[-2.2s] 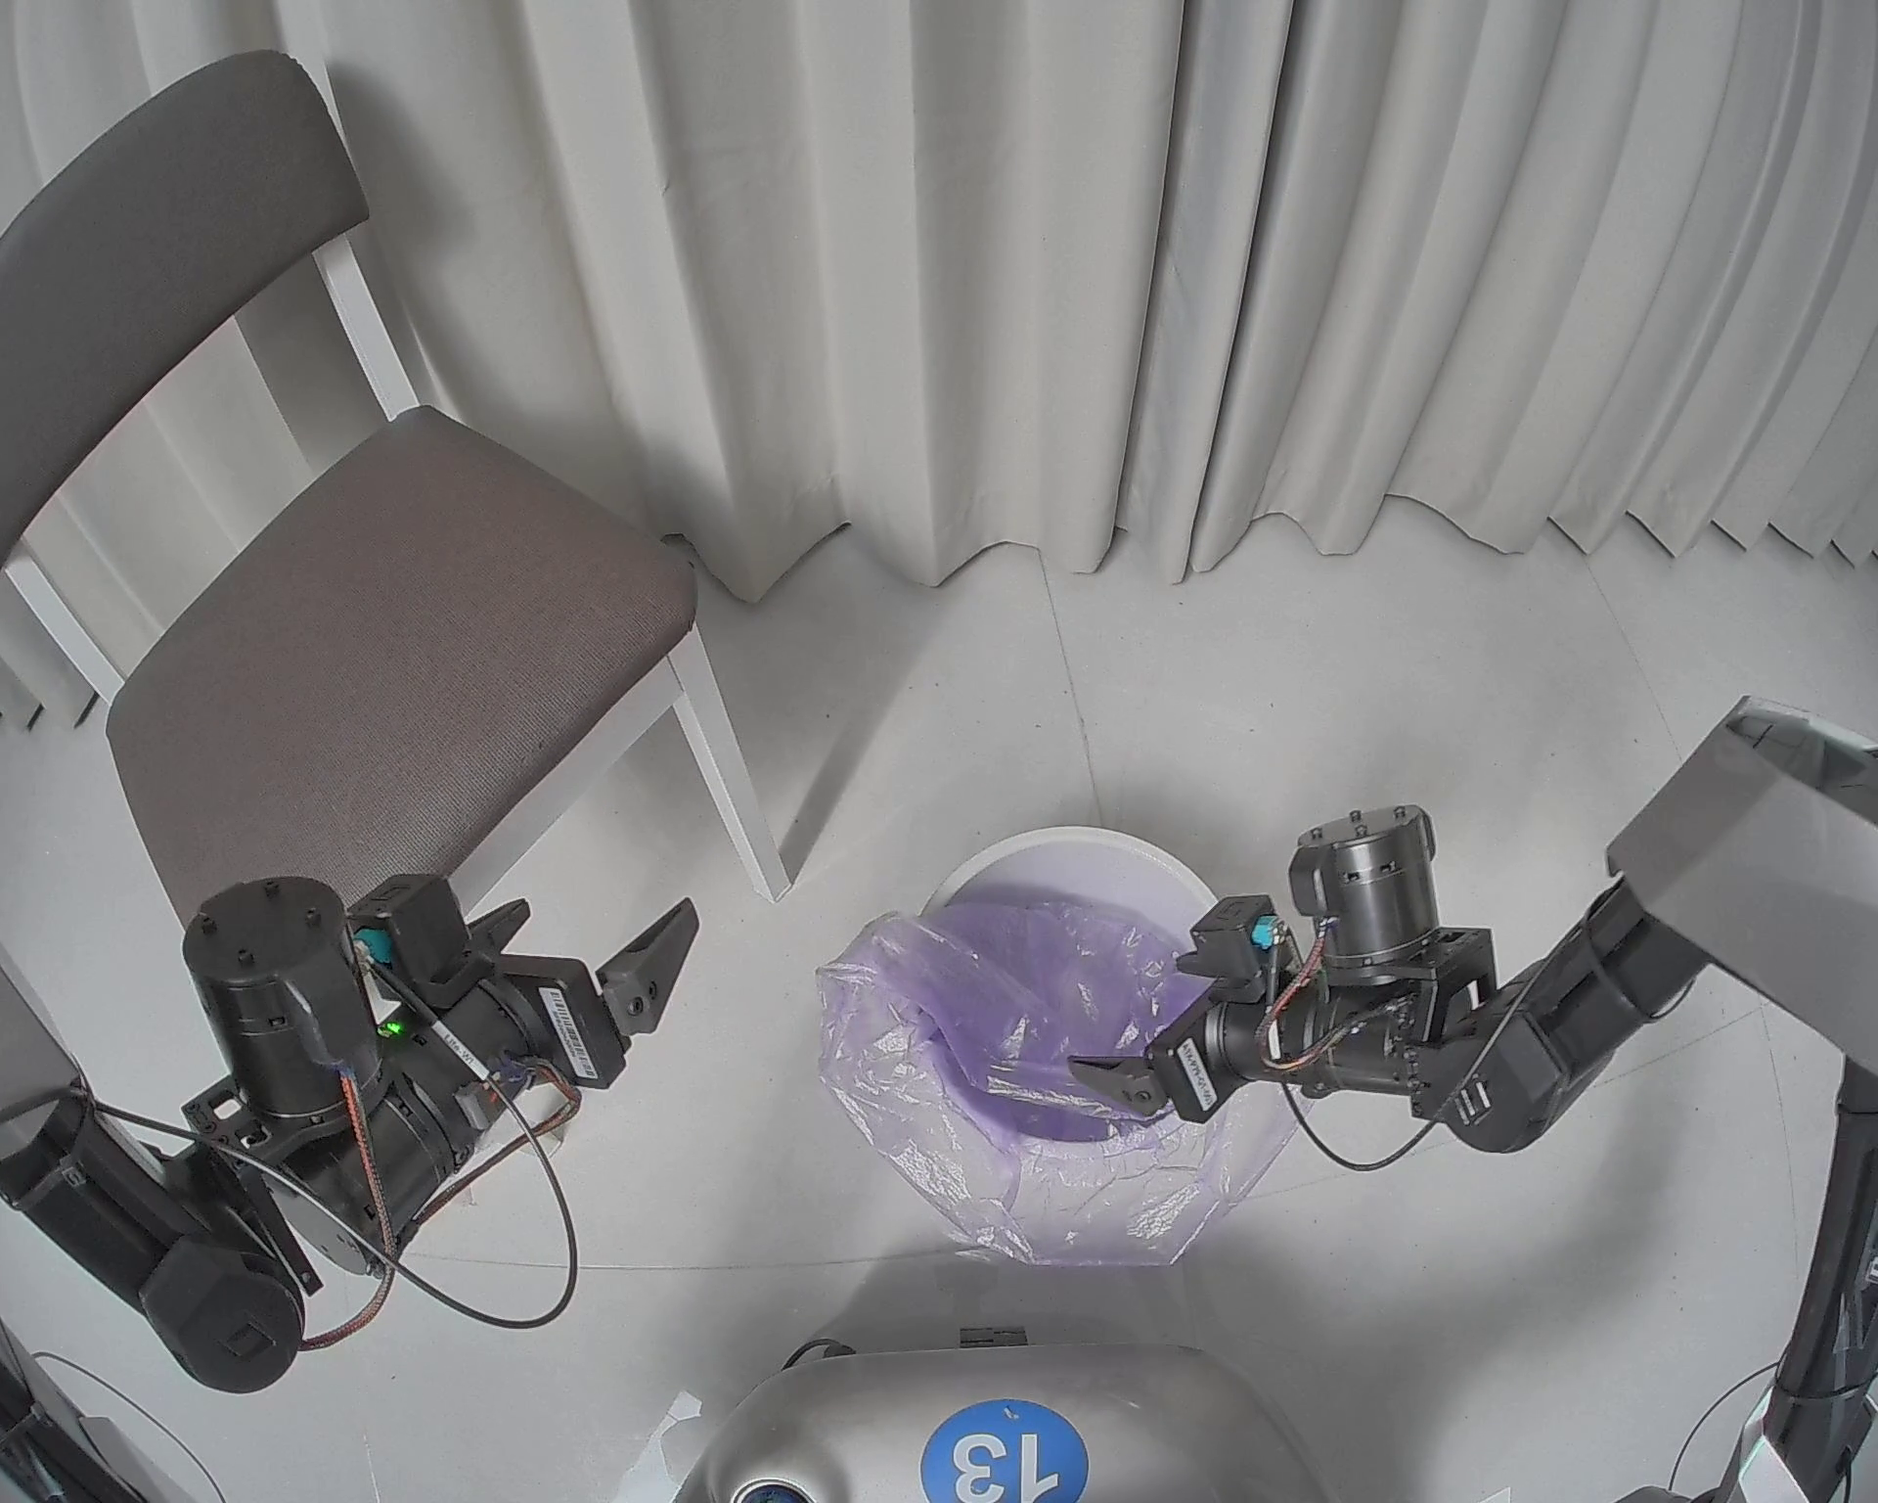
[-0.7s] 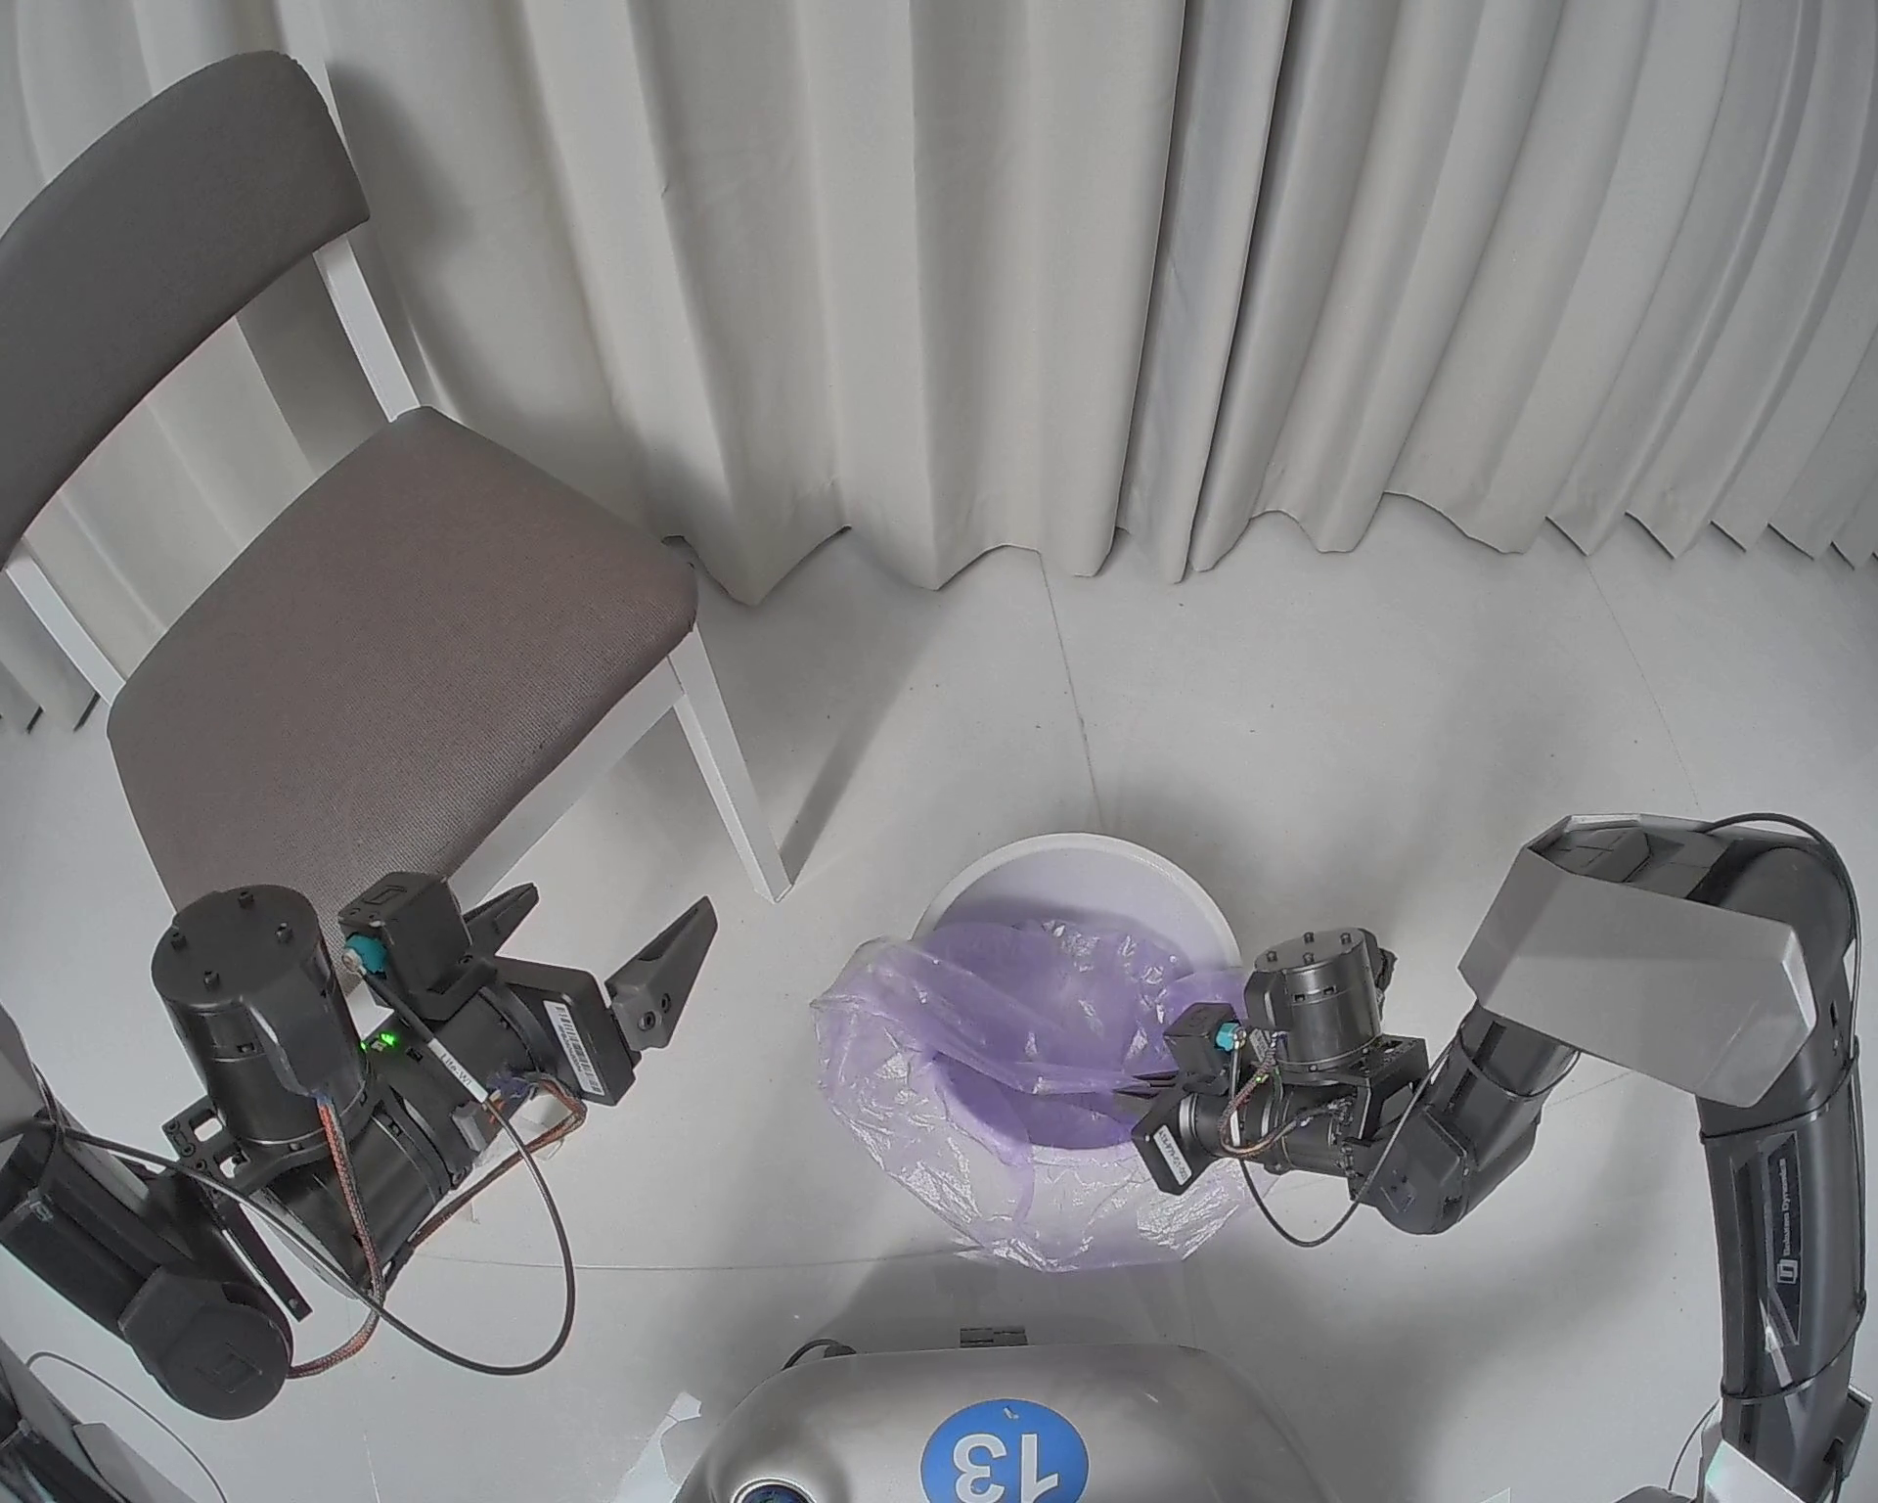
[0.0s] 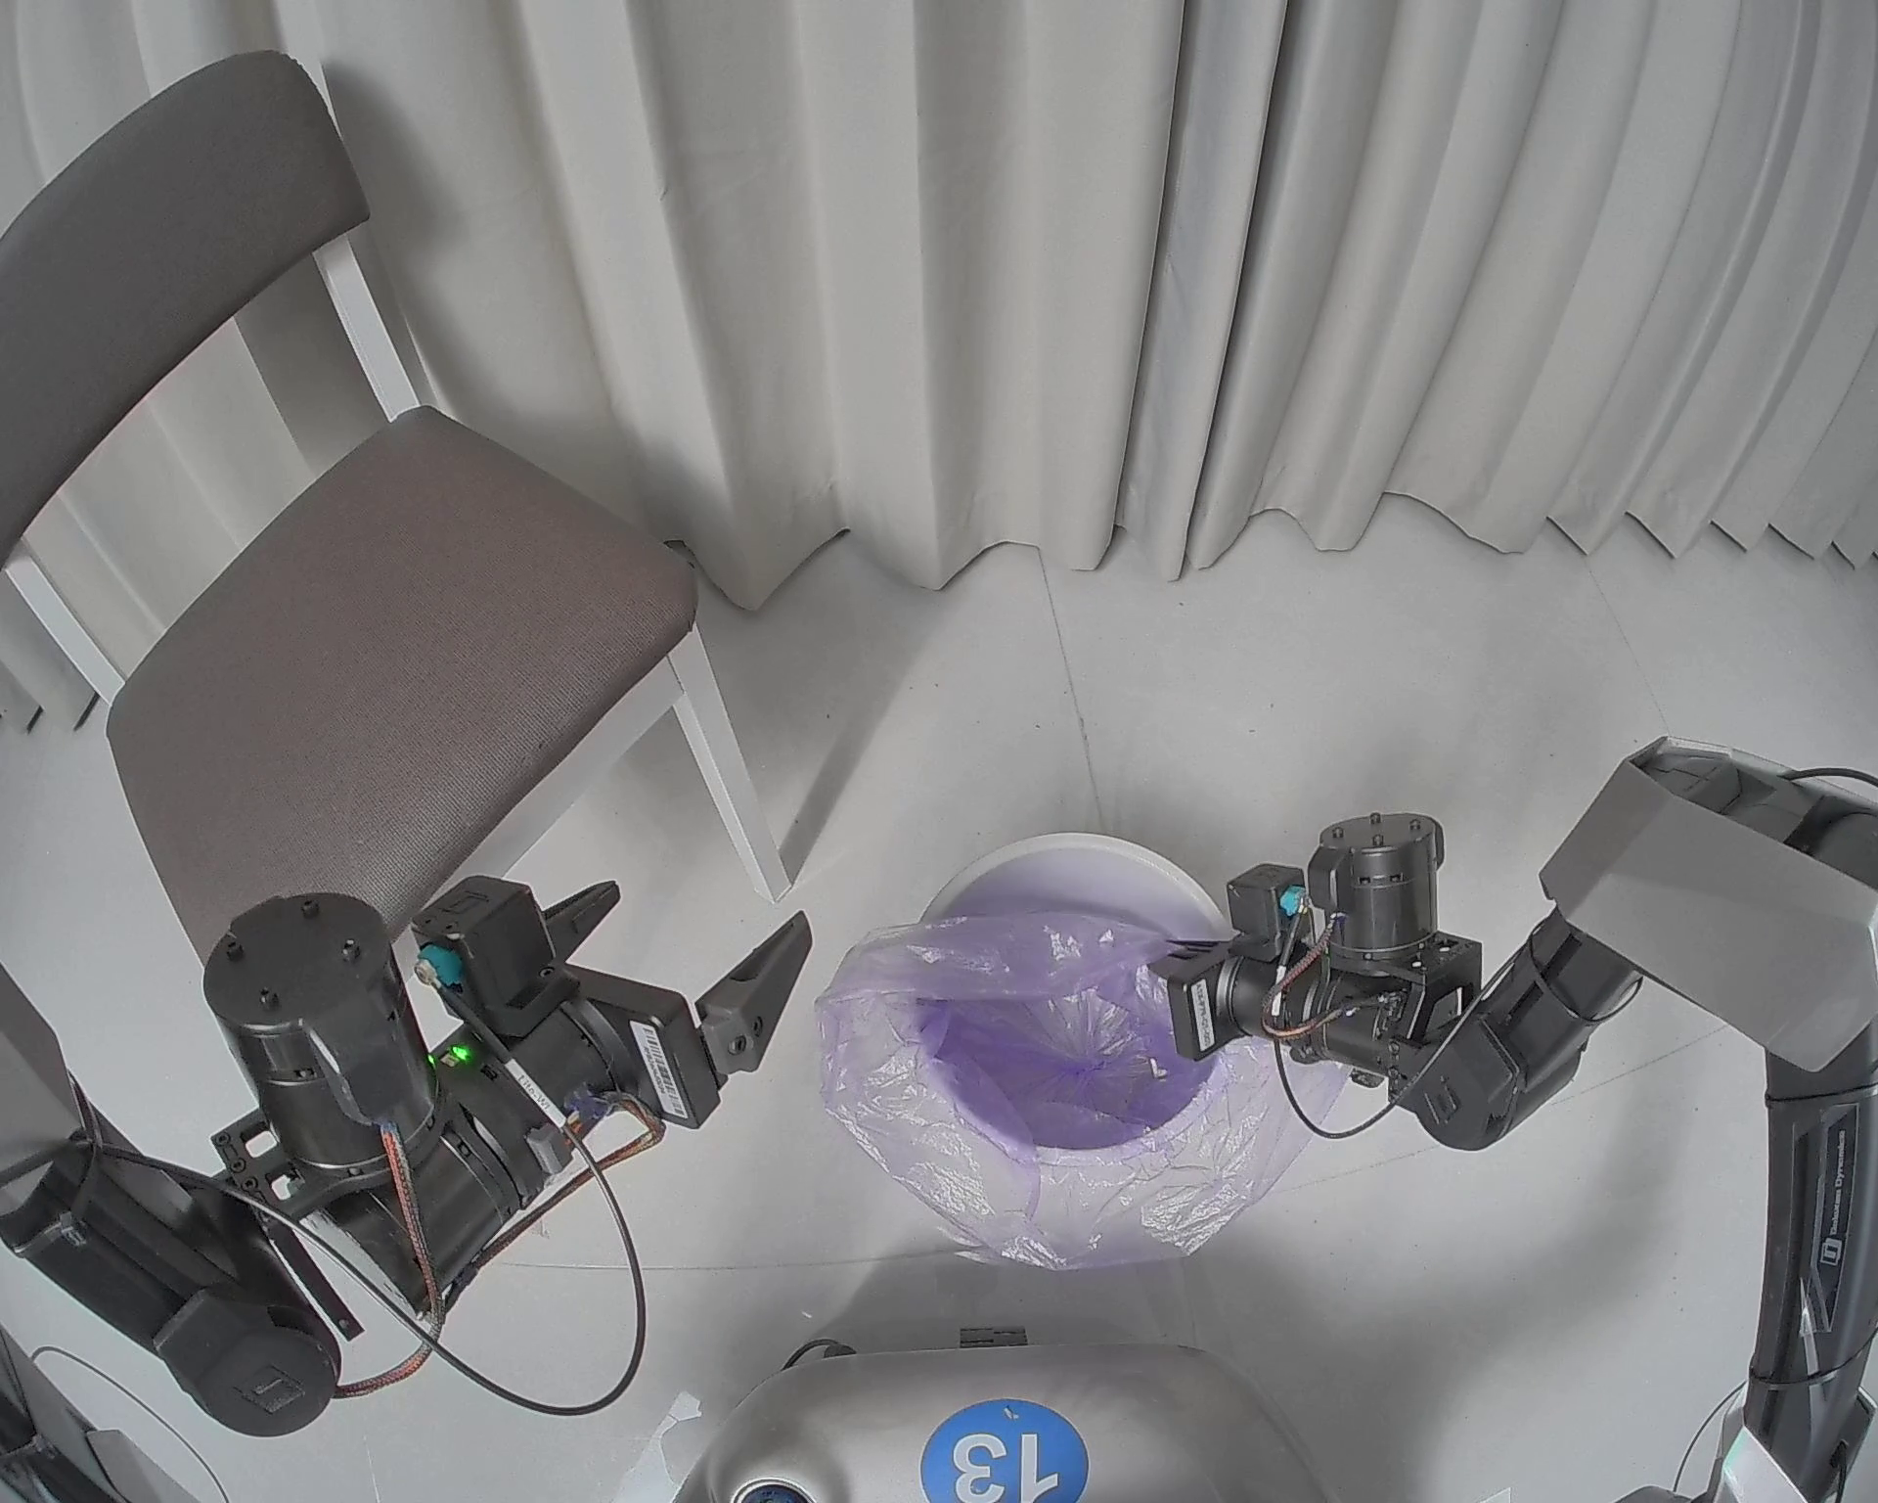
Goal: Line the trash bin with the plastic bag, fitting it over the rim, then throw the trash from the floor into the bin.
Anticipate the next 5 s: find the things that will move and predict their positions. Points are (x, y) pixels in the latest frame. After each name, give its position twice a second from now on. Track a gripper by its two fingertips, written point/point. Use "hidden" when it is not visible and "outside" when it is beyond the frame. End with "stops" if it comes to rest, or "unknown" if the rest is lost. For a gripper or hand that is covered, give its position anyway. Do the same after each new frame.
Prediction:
purple plastic bag: (1071, 1080) (1083, 1057) (1095, 1035) (1108, 1014) (1118, 994) (1116, 992) (1106, 1001) stops
robot's left gripper: (623, 905)/(805, 946) (612, 916)/(786, 953) (615, 924)/(788, 963) (667, 925)/(847, 978) (688, 920)/(875, 983) (691, 918)/(878, 982) (684, 919)/(868, 980) (683, 909)/(867, 968) (730, 855)/(920, 911) (827, 833)/(1014, 890) (878, 759)/(1049, 818)
robot's right gripper: (1146, 963)/(1152, 960) (1127, 873)/(1132, 871) (1109, 806)/(1115, 803) (1149, 810)/(1154, 808) (1152, 774)/(1156, 772) (1126, 777)/(1178, 762) (1106, 821)/(1211, 787) (1147, 834)/(1259, 794) (1225, 842)/(1345, 798) (1276, 895)/(1404, 855) (1261, 896)/(1384, 866)

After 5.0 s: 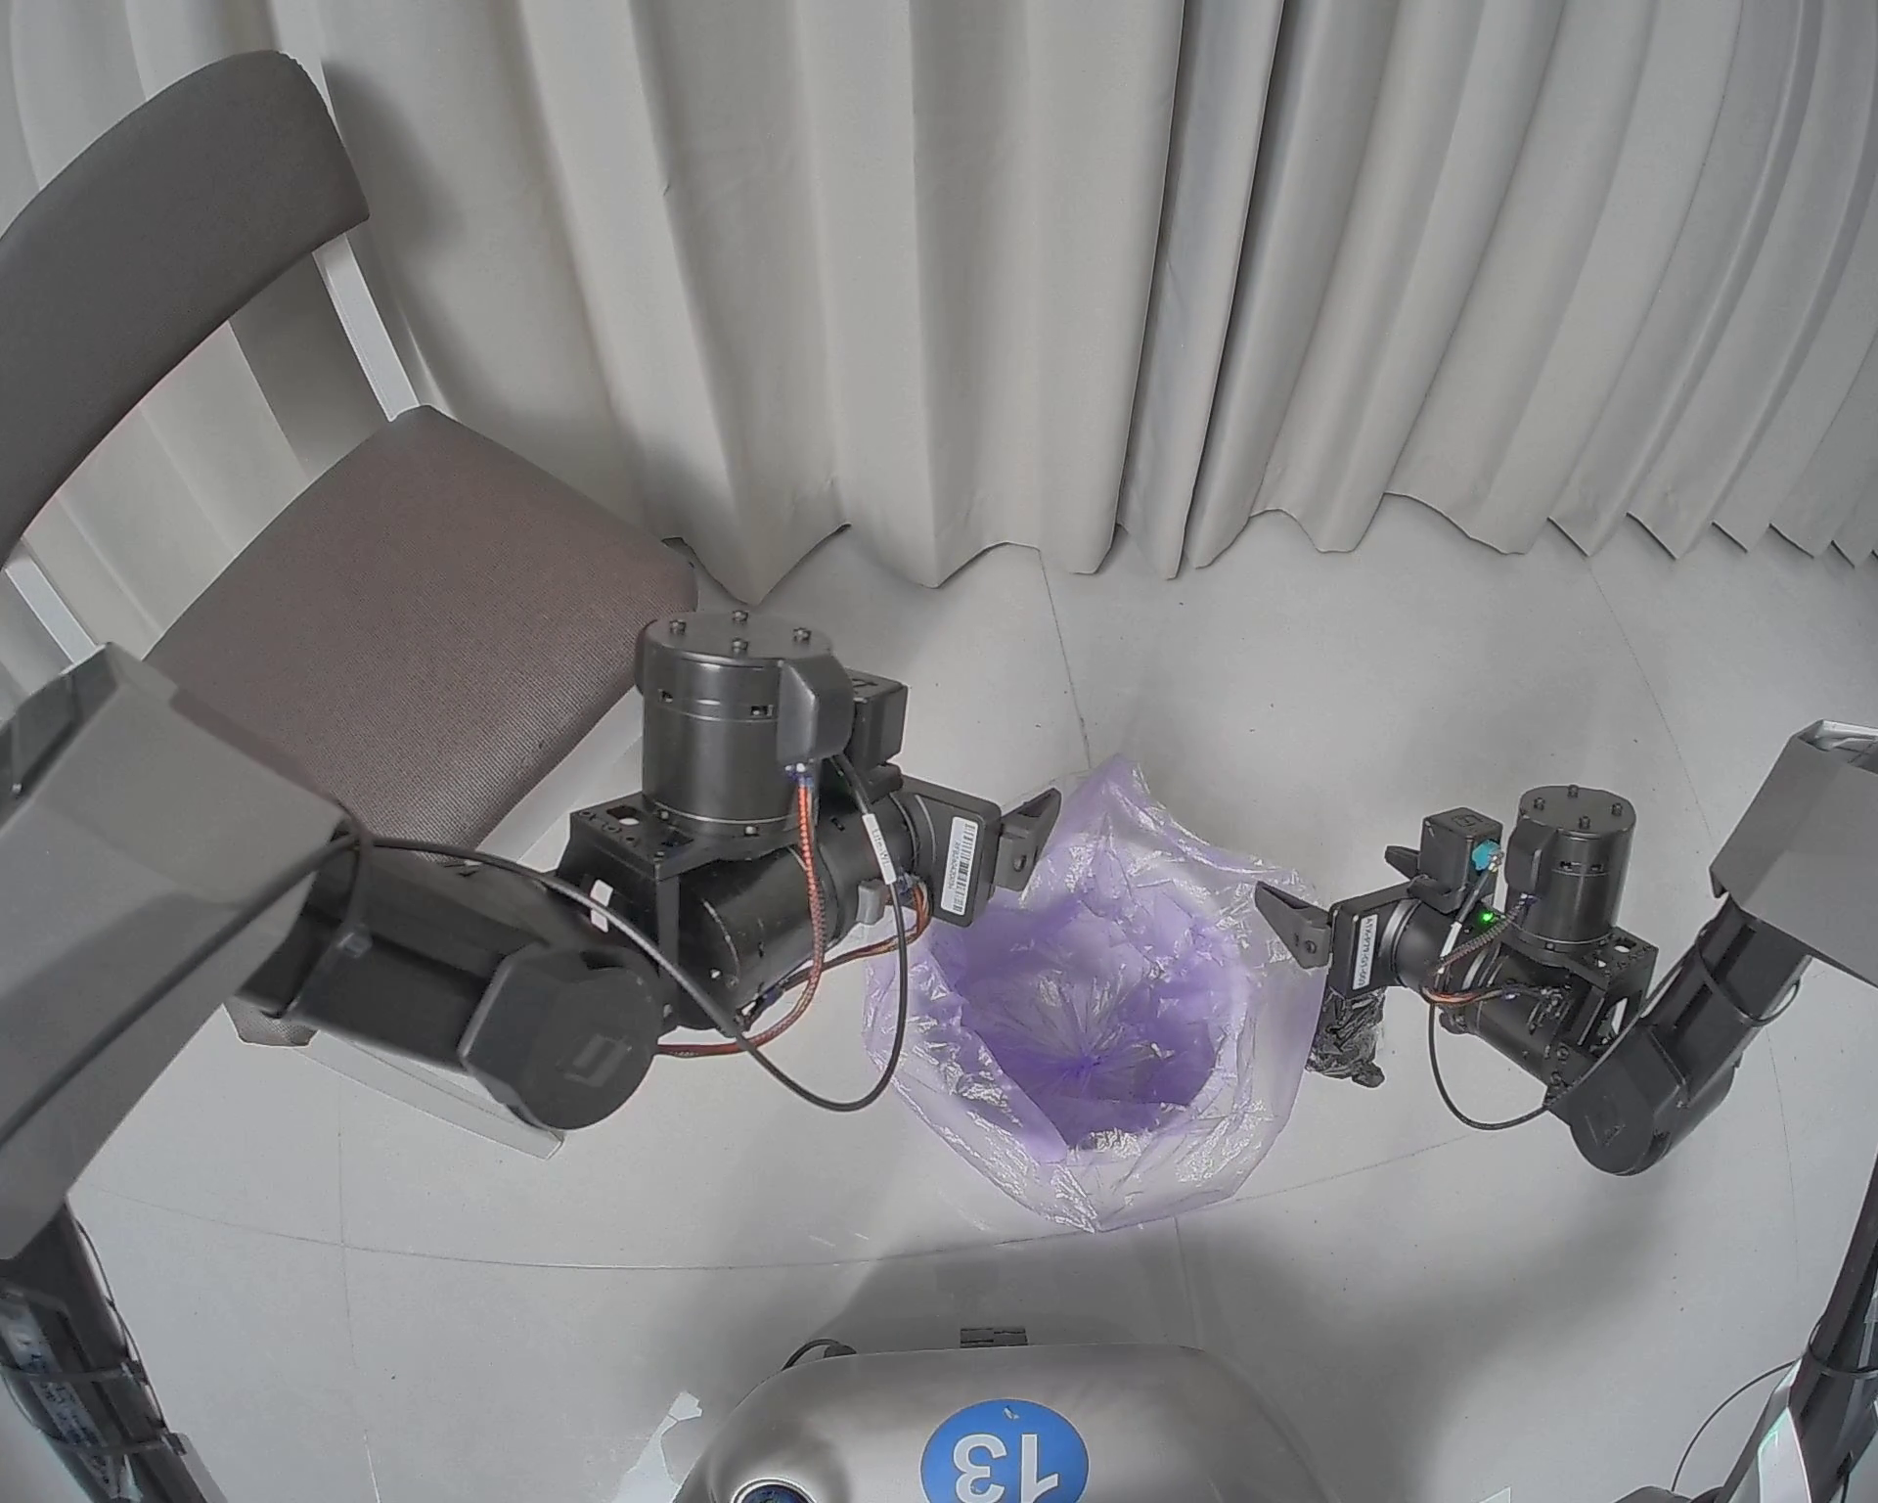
purple plastic bag: (1103, 1001) (1103, 1001) (1102, 1000) (1098, 999) (1091, 1003) (1087, 1016) (1089, 1037) (1098, 1054) stops
white trash bin: (1080, 1001) (1080, 1001) (1080, 1001) (1081, 1001) (1084, 1001) (1087, 1005) (1092, 1016) (1099, 1028) stops
robot's left gripper: (878, 759)/(1049, 818) (900, 779)/(1049, 834) (884, 814)/(1020, 866) (857, 807)/(987, 855) (844, 795)/(972, 836) (845, 823)/(970, 865) (842, 840)/(967, 884) (840, 857)/(963, 901) (837, 864)/(961, 908) (809, 832)/(944, 868) (776, 849)/(917, 885)
robot's right gripper: (1261, 896)/(1384, 866) (1203, 868)/(1315, 848) (1202, 863)/(1310, 846) (1212, 859)/(1319, 844) (1207, 875)/(1313, 861) (1243, 902)/(1345, 891) (1242, 932)/(1342, 920) (1239, 947)/(1339, 934) (1241, 953)/(1341, 940) (1269, 924)/(1371, 917) (1290, 956)/(1392, 951)

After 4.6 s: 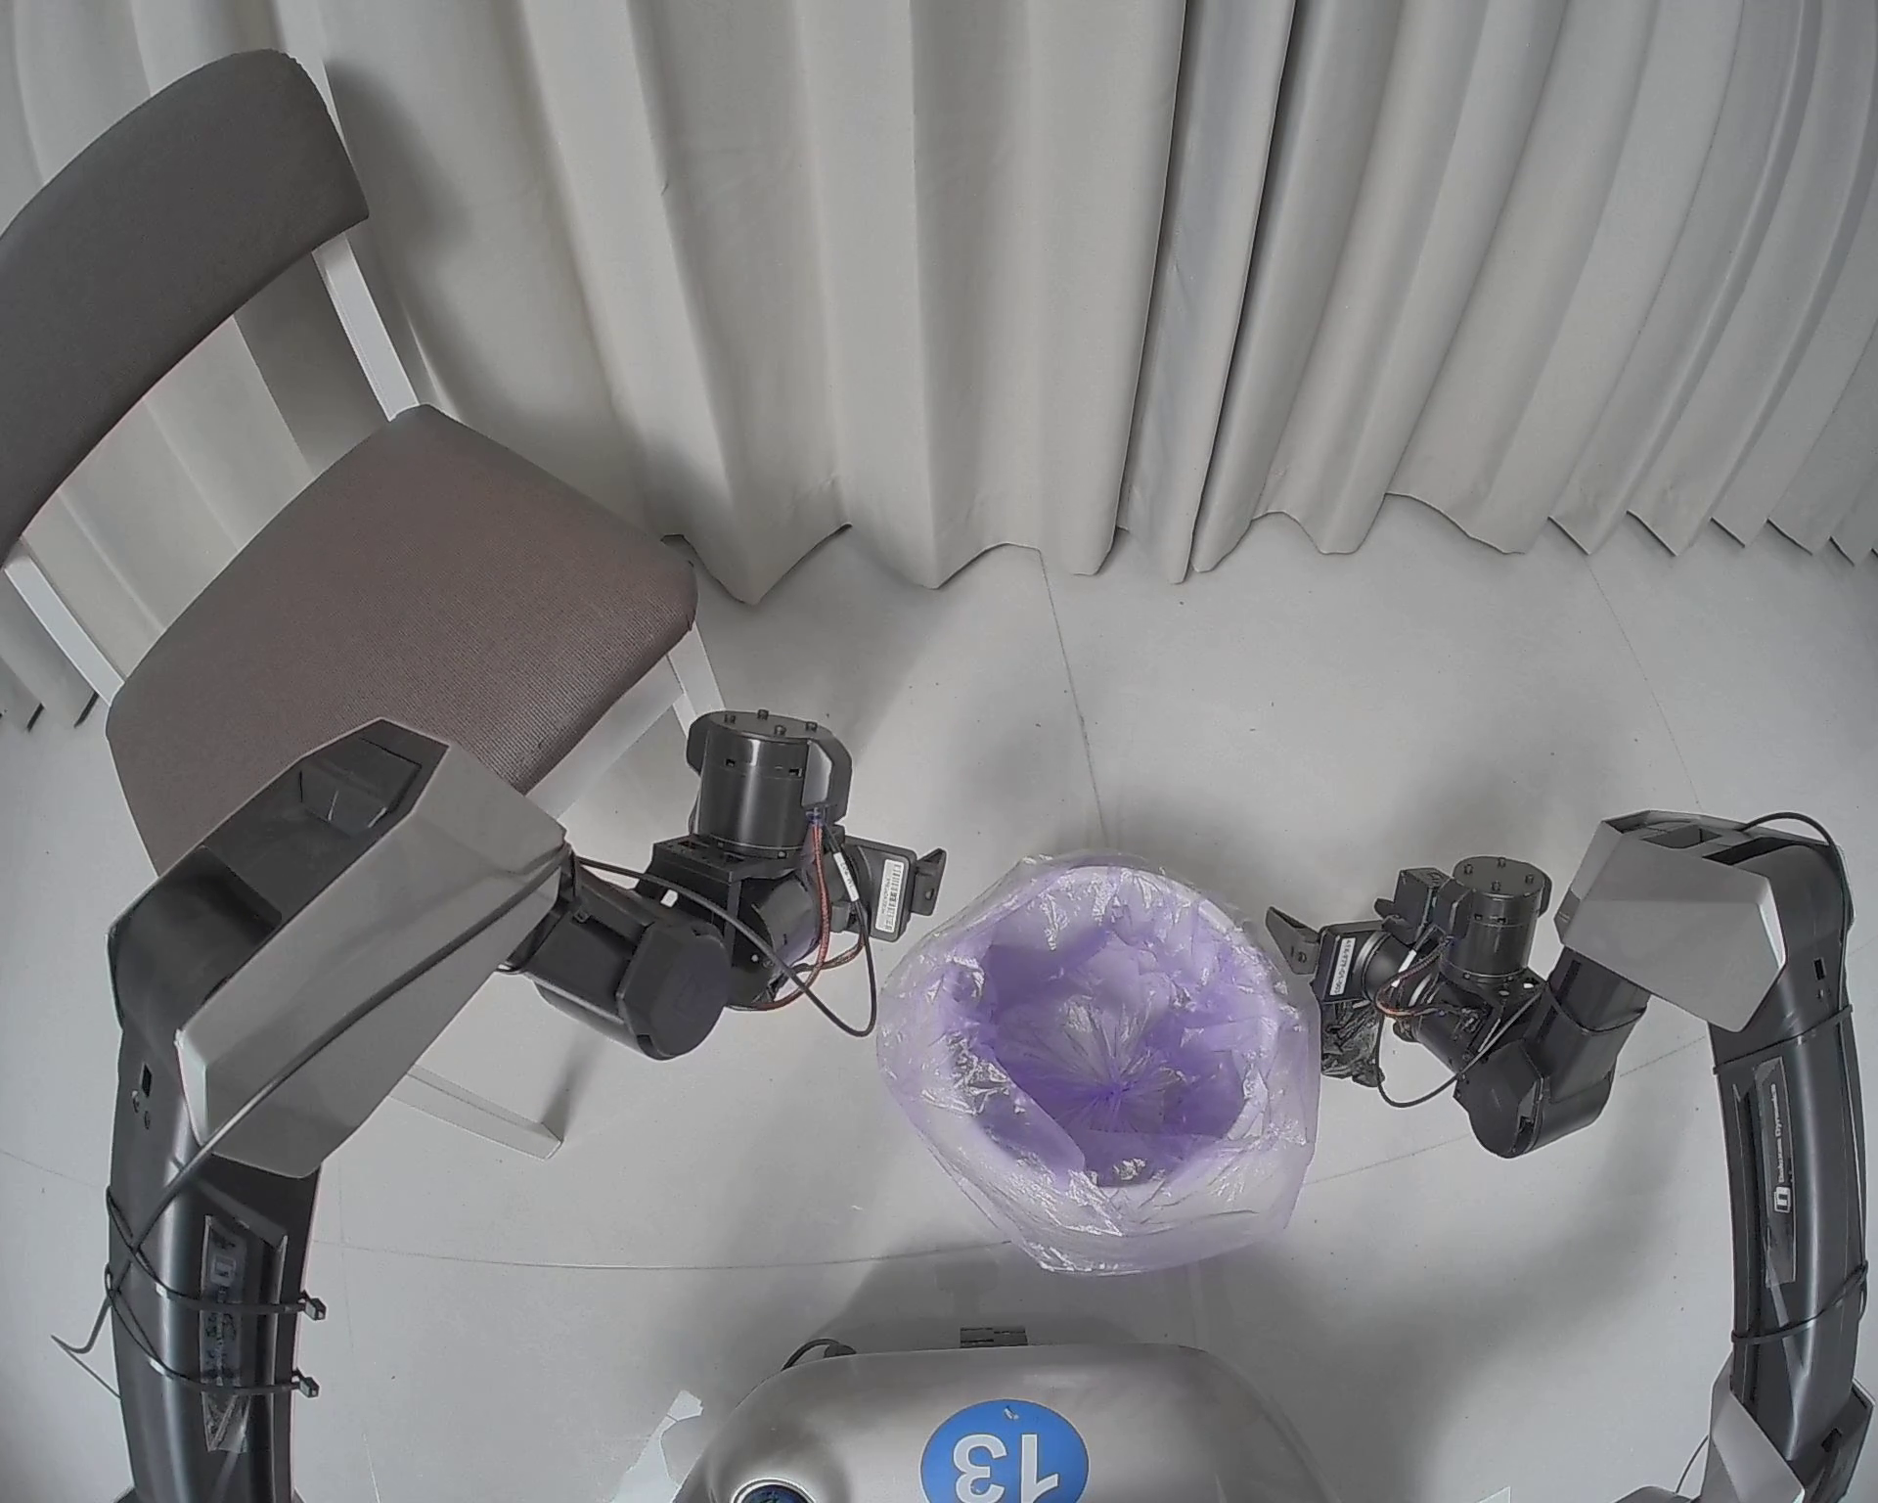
robot's left gripper: (800, 834)/(937, 870) (772, 856)/(913, 893) (739, 885)/(886, 923) (721, 891)/(876, 933) (735, 891)/(893, 935) (737, 893)/(893, 937) (733, 902)/(888, 945) (751, 936)/(908, 985) (753, 950)/(908, 999) (757, 949)/(913, 999) (777, 946)/(933, 999)
robot's right gripper: (1272, 919)/(1374, 915) (1298, 964)/(1401, 958) (1251, 1028)/(1368, 1000) (1285, 1099)/(1401, 1063) (1320, 1143)/(1433, 1113) (1315, 1139)/(1429, 1108) (1252, 1096)/(1369, 1063) (1242, 1124)/(1358, 1090) (1294, 1168)/(1407, 1131) (1292, 1194)/(1403, 1159) (1266, 1200)/(1373, 1167)

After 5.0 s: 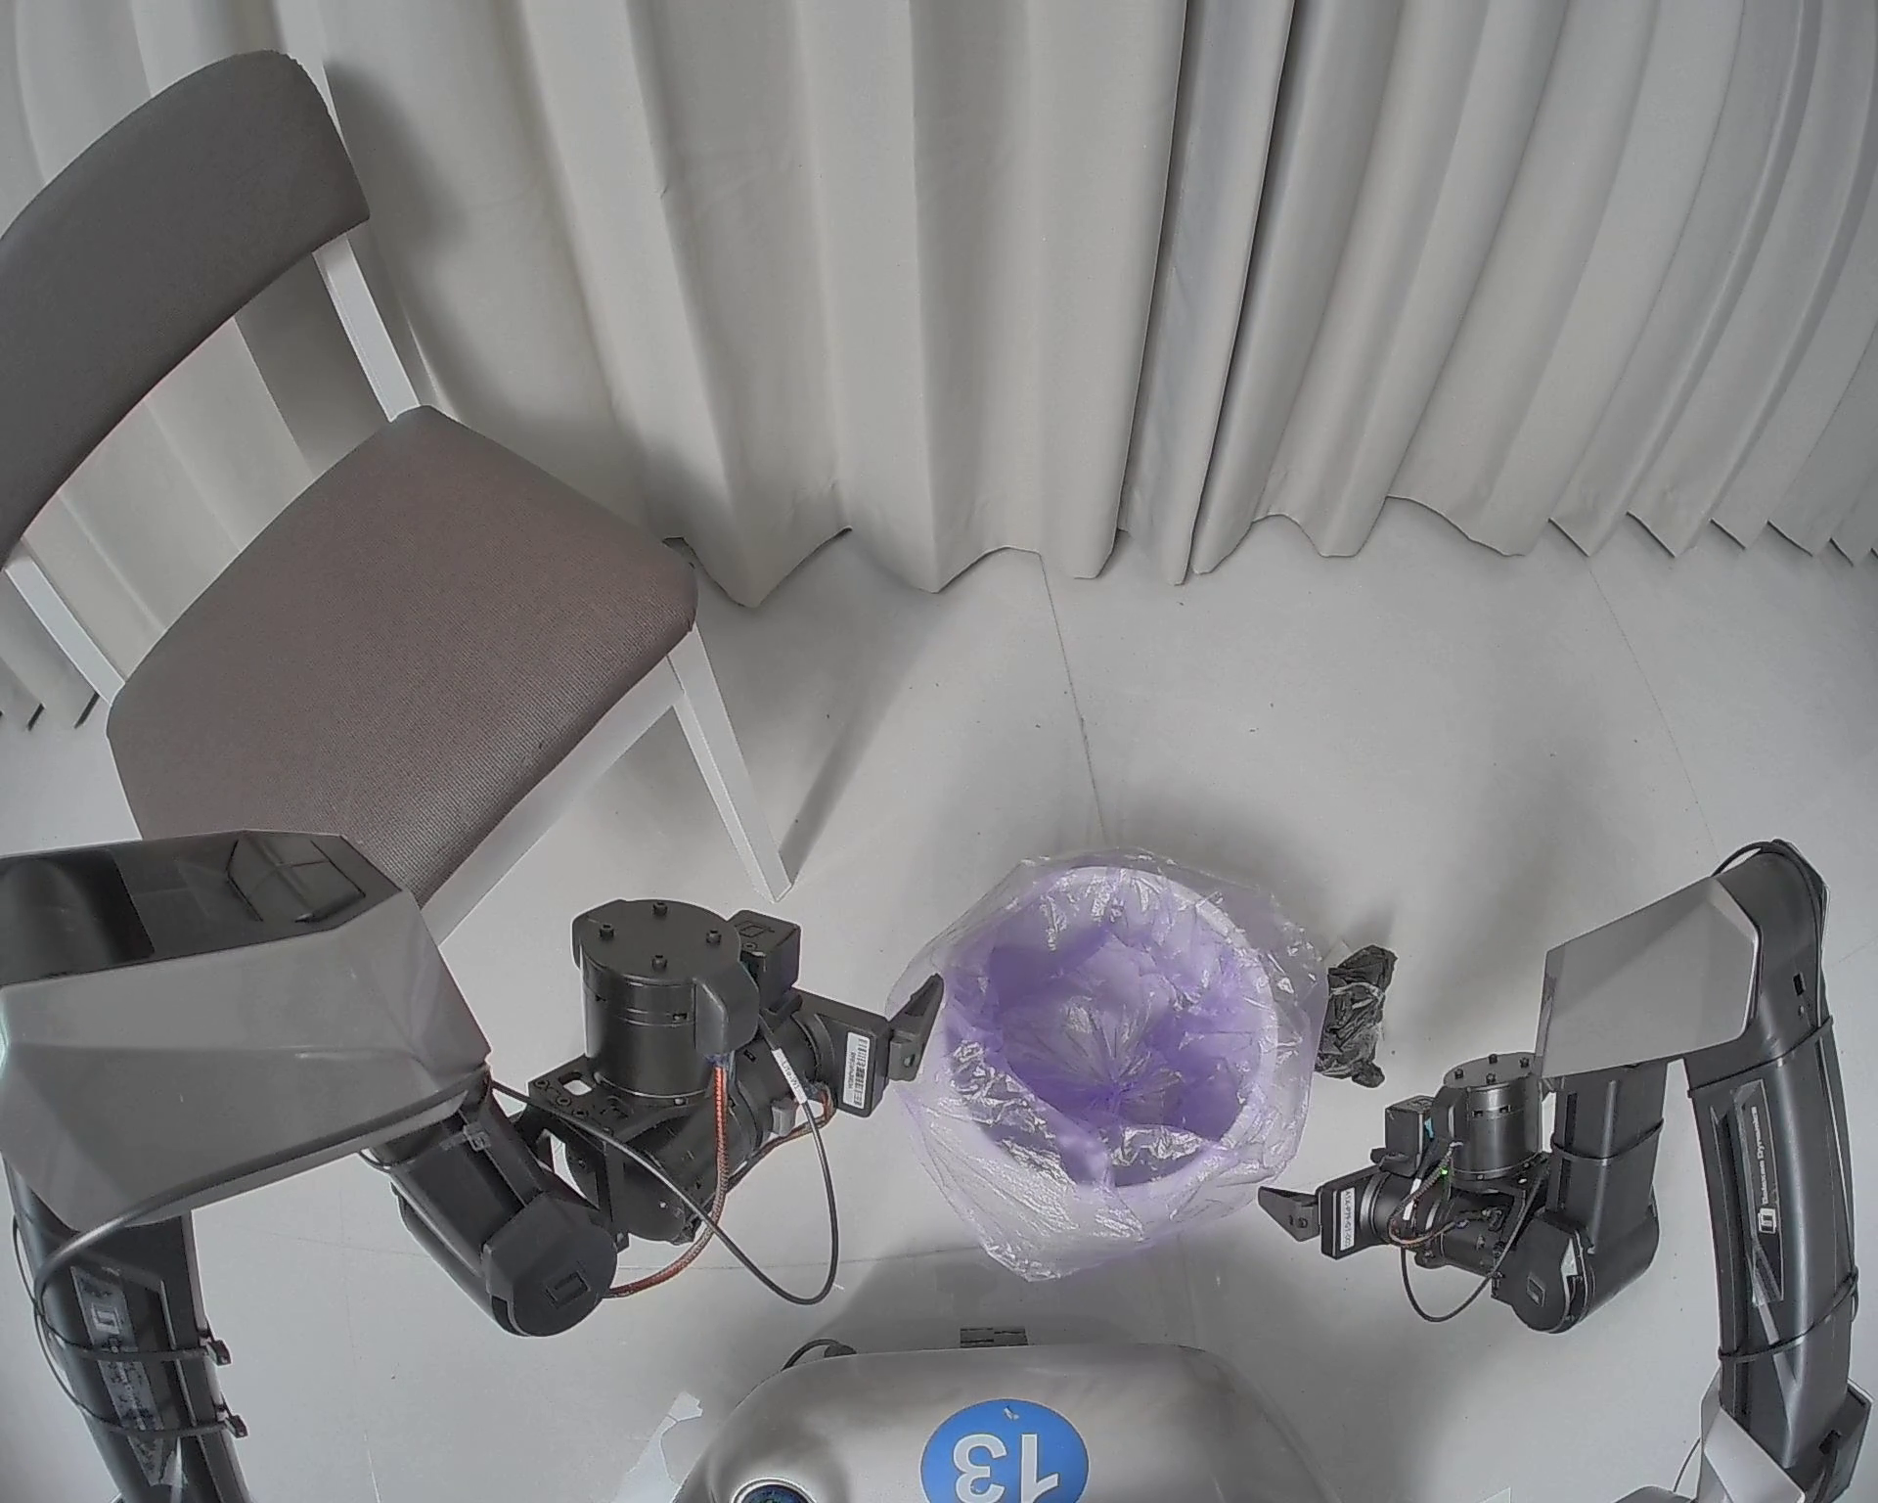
robot's left gripper: (777, 946)/(933, 999) (751, 967)/(908, 1020) (707, 974)/(867, 1025) (683, 991)/(842, 1041) (681, 993)/(837, 1041) (660, 970)/(817, 1015) (754, 947)/(909, 1003) (938, 927)/(1079, 999) (973, 972)/(1100, 1054) (920, 1023)/(1034, 1109) (868, 1020)/(989, 1104)
robot's right gripper: (1266, 1200)/(1373, 1167) (1275, 1189)/(1387, 1141) (1299, 1112)/(1413, 1068) (1316, 1137)/(1422, 1108) (1271, 1135)/(1372, 1110) (1262, 1092)/(1361, 1069) (1368, 1093)/(1474, 1059) (1454, 1081)/(1561, 1055) (1526, 967)/(1620, 951) (1575, 912)/(1664, 904) (1571, 912)/(1660, 904)

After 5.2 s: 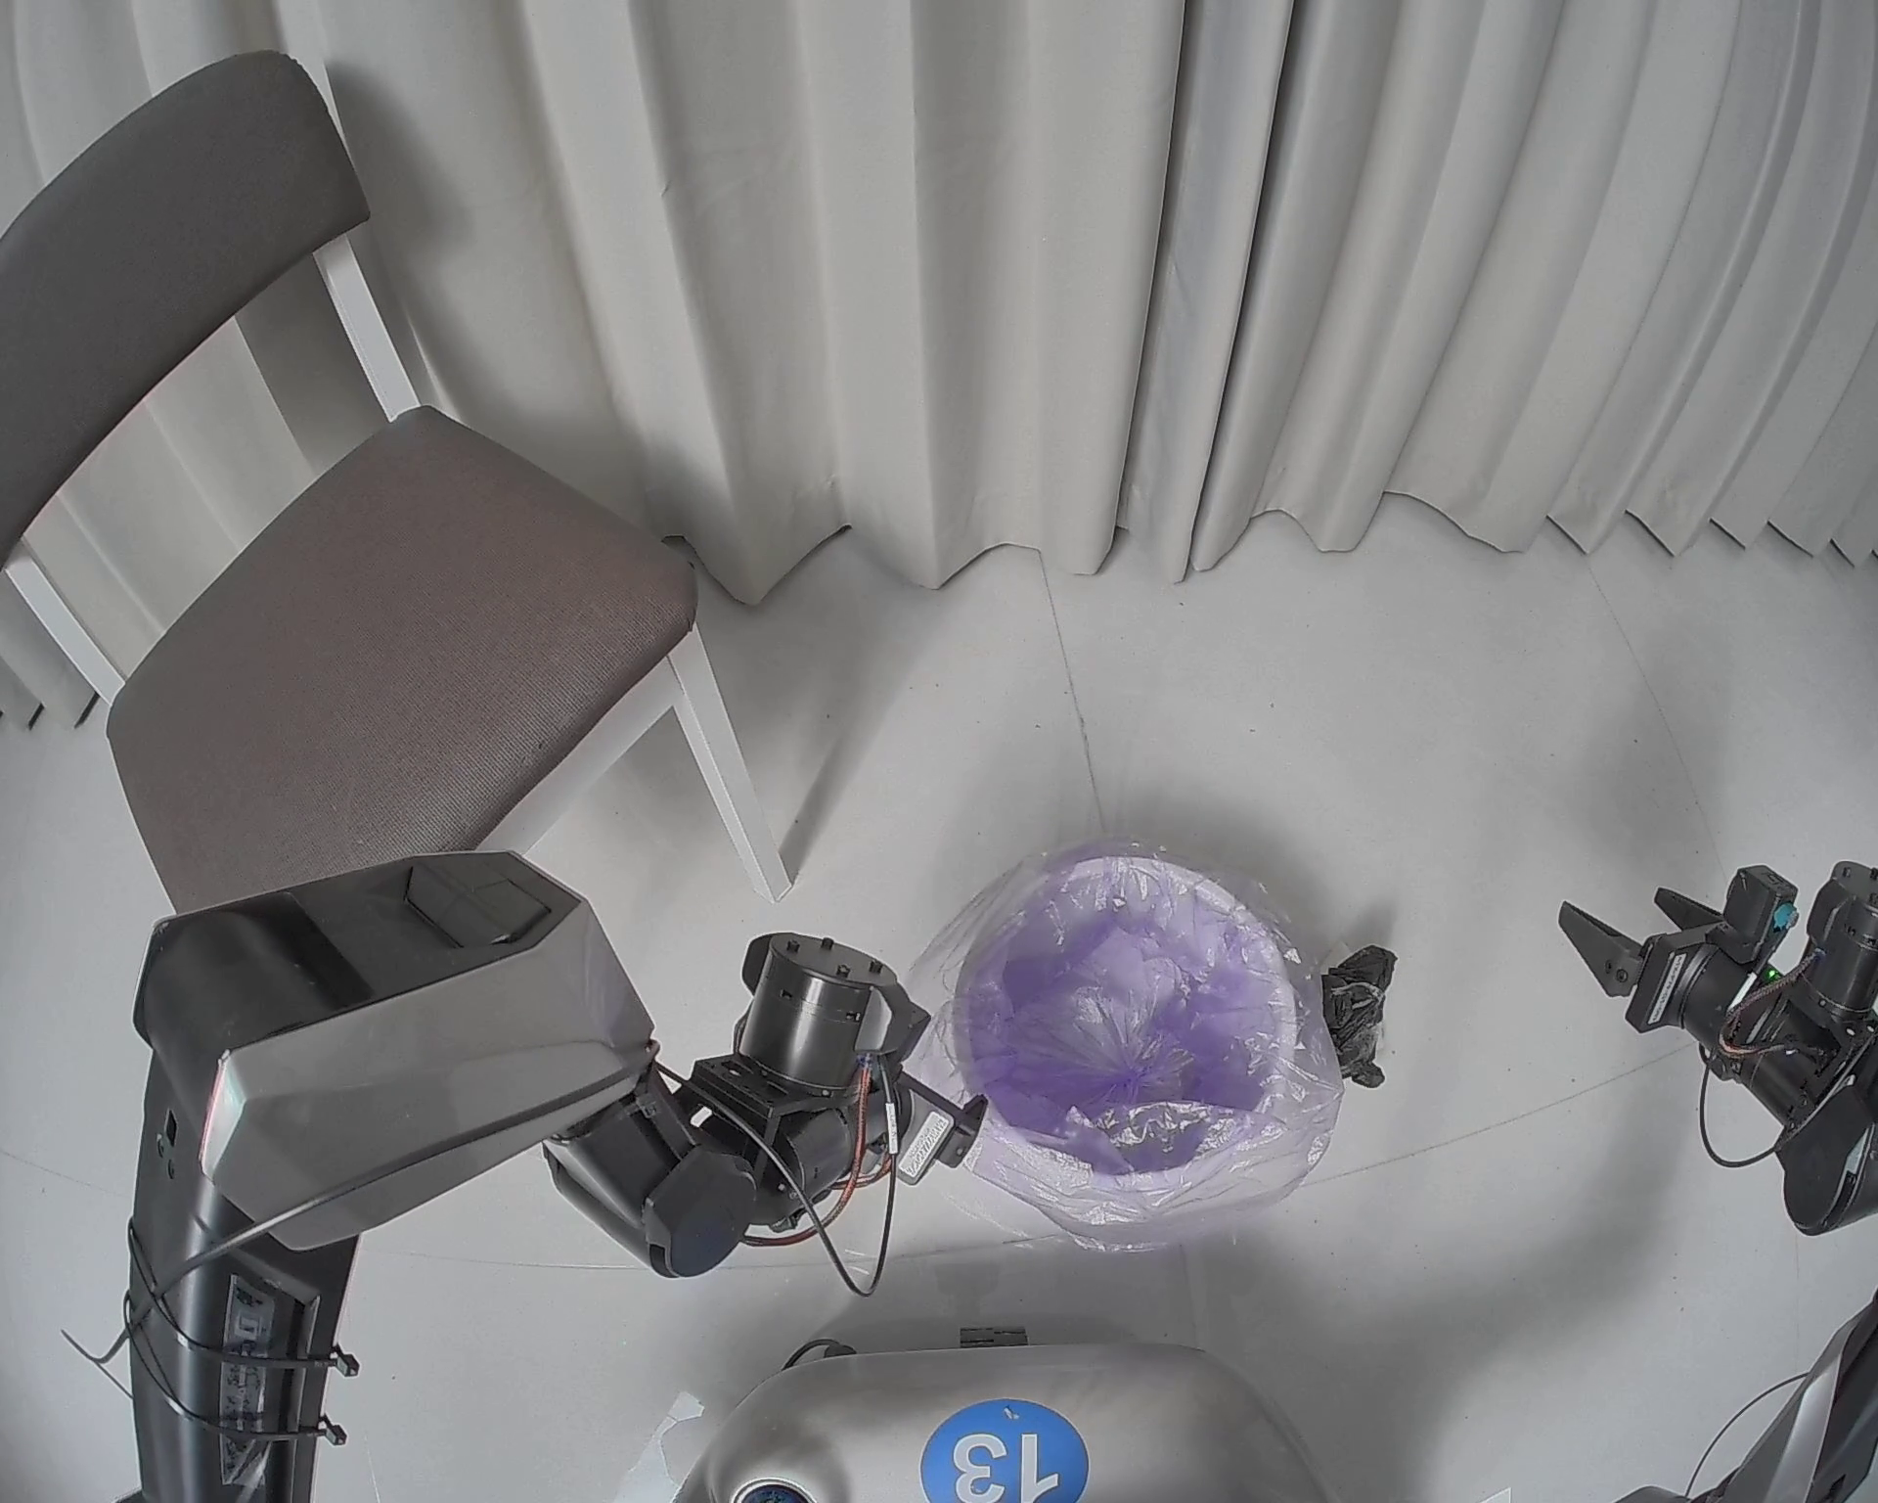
purple plastic bag: (1127, 1042) (1137, 1022) (1147, 1001) (1147, 990) stops
white trash bin: (1124, 1022) (1134, 1003) (1144, 983) (1145, 969) stops
robot's left gripper: (855, 1029)/(976, 1114) (865, 1050)/(979, 1134) (875, 978)/(981, 1063) (862, 928)/(968, 1007) (866, 926)/(966, 1002) (846, 945)/(948, 1012) (833, 963)/(948, 1025) (752, 914)/(889, 969) (644, 905)/(787, 956) stops
robot's right gripper: (1569, 915)/(1658, 906) (1566, 918)/(1655, 909) (1556, 929)/(1645, 921) (1546, 941)/(1634, 933) (1535, 964)/(1622, 957) (1511, 998)/(1599, 991) (1474, 1032)/(1558, 1024) (1338, 1006)/(1425, 993) (1290, 1045)/(1378, 1021) (1319, 1044)/(1407, 1012) (1317, 1018)/(1402, 993)

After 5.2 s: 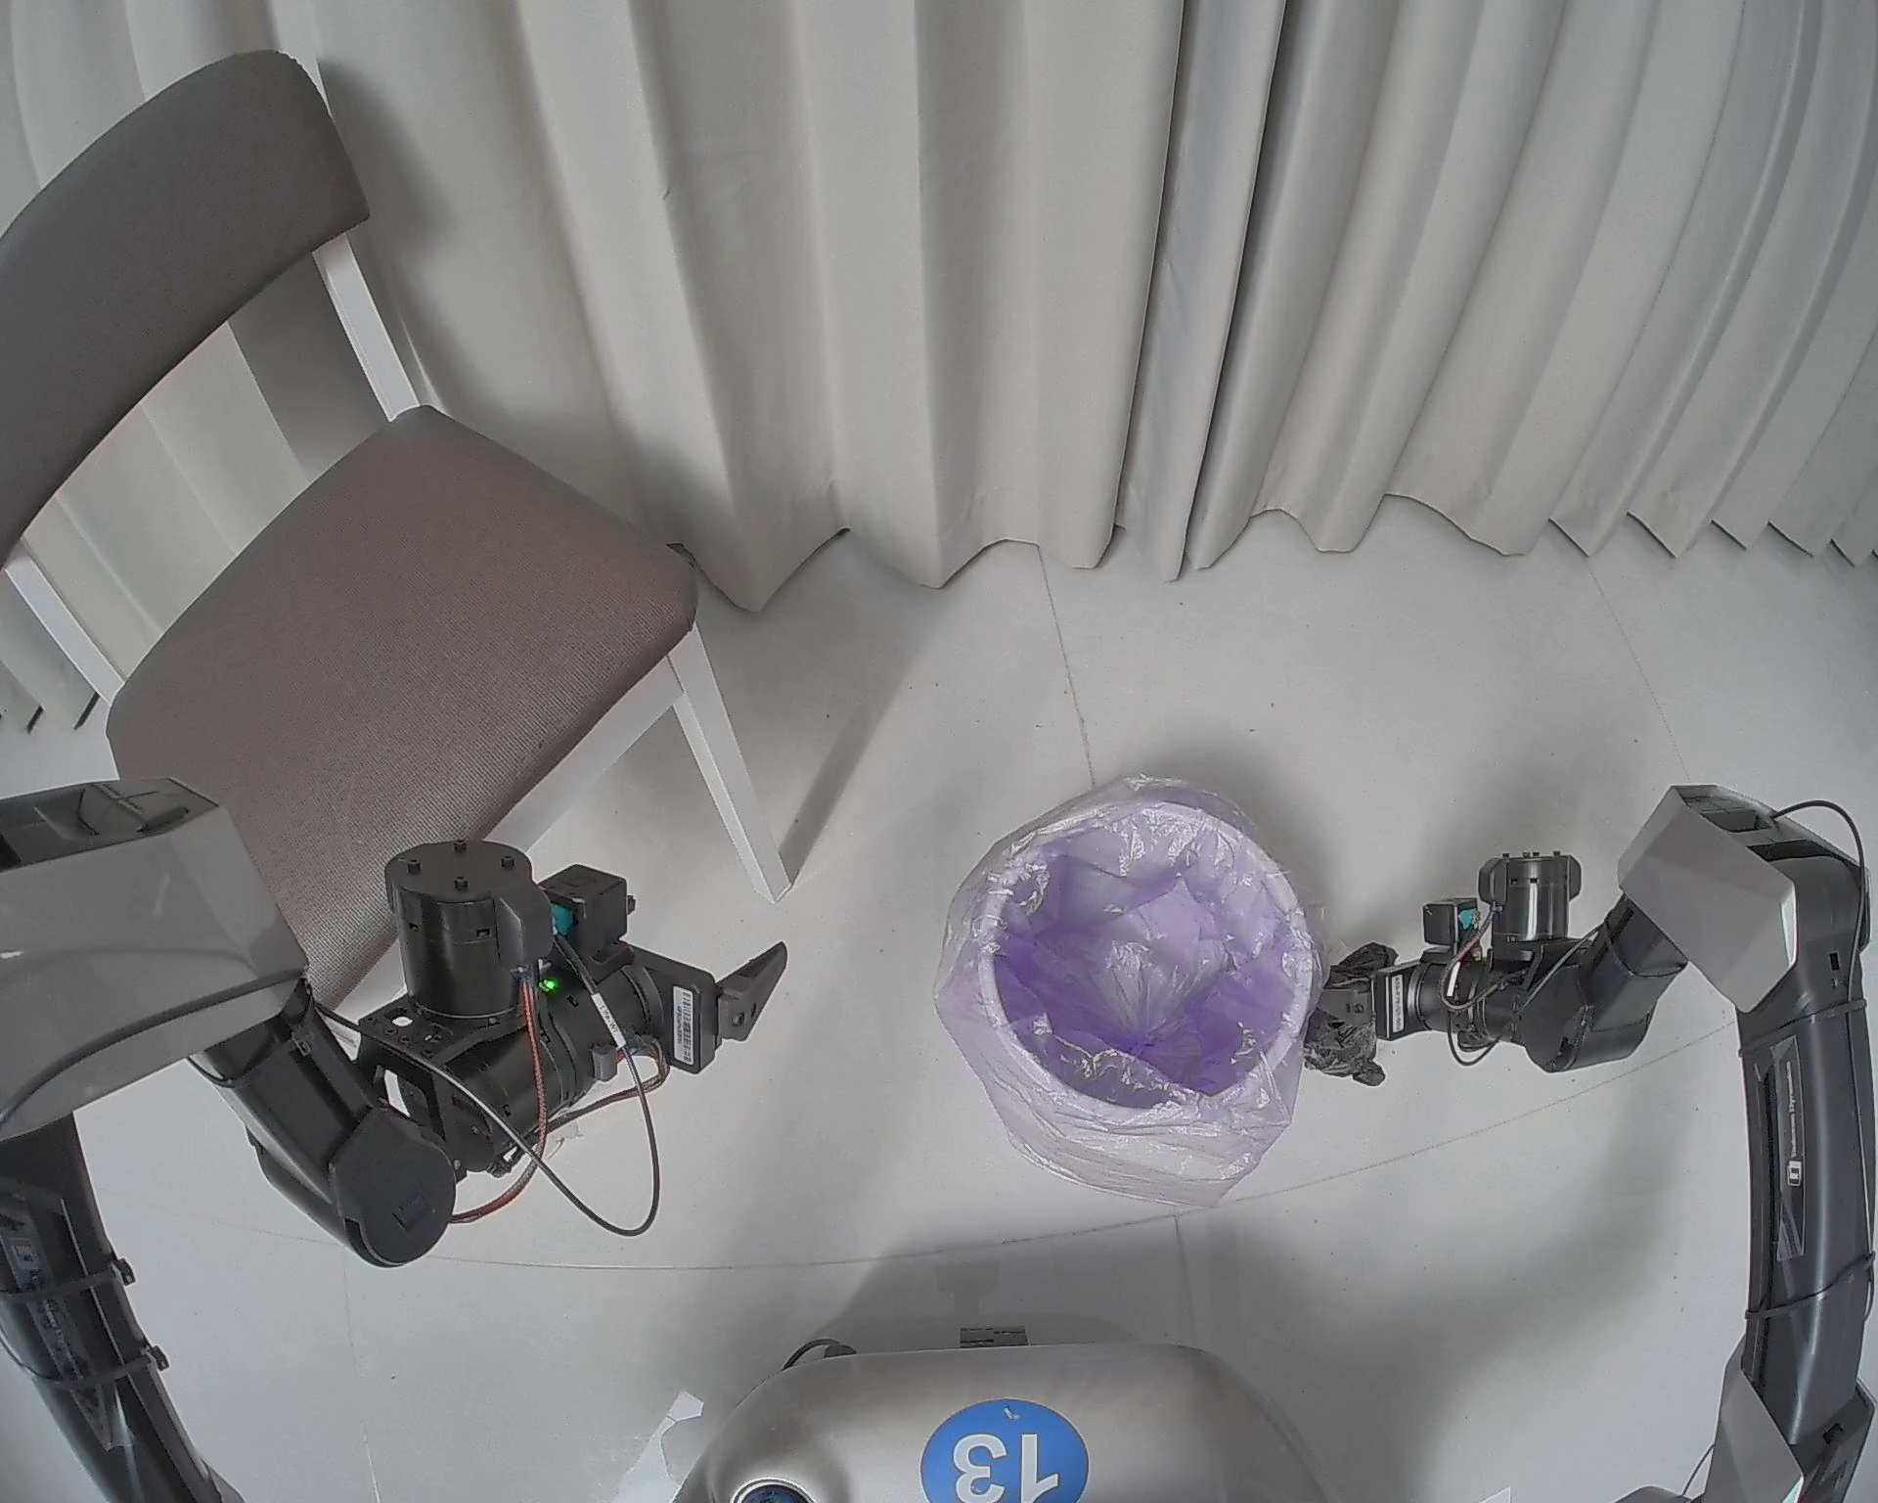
crumpled black plastic trash: (1350, 1016) (1350, 1016) (1350, 1016) (1355, 1016) (1394, 1007) (1469, 924) (1463, 781) (1338, 783) (1239, 865) (1170, 970) (1121, 1039)
robot's left gripper: (638, 916)/(781, 968) (640, 925)/(782, 977) (655, 934)/(796, 988) (658, 939)/(800, 991) (598, 955)/(751, 996) (555, 849)/(716, 885) (504, 716)/(677, 739) (437, 641)/(624, 656) (415, 656)/(605, 677) (410, 705)/(595, 727) (422, 725)/(606, 749)
robot's right gripper: (1317, 1000)/(1401, 979) (1315, 996)/(1398, 979) (1306, 989)/(1389, 974) (1344, 990)/(1356, 988) (1421, 981)/(1425, 981) (1513, 892)/(1516, 892) (1490, 730)/(1495, 731) (1353, 712)/(1357, 710) (1256, 825)/(1261, 823) (1196, 934)/(1211, 925) (1150, 965)/(1245, 914)

